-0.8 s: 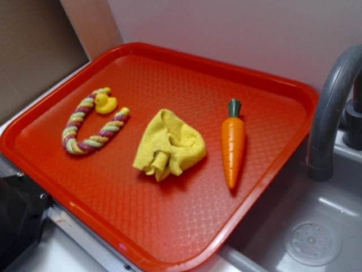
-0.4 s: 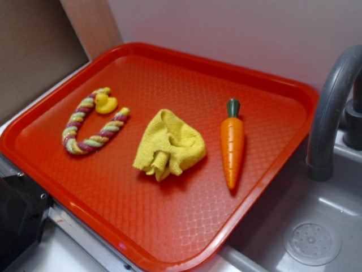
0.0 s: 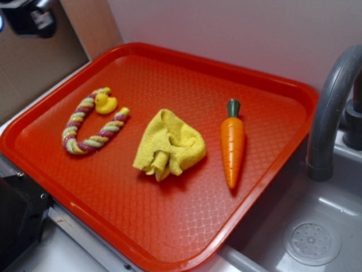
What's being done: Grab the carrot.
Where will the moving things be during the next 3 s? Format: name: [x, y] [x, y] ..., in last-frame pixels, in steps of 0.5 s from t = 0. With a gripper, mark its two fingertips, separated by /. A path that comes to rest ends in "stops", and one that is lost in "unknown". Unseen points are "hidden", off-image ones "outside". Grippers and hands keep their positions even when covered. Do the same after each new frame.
orange toy carrot: [232, 143] [232, 143] [232, 143] [232, 143] [235, 144] [210, 126] [158, 76]
crumpled yellow cloth: [169, 145] [169, 145] [169, 145] [169, 145] [169, 144] [165, 144] [161, 146]
black robot gripper: [0, 32]/[32, 32] [82, 56]/[128, 54] [164, 81]/[224, 75] [190, 125]/[249, 129] [207, 138]/[261, 142] [191, 117]/[238, 127] [149, 63]/[189, 78]

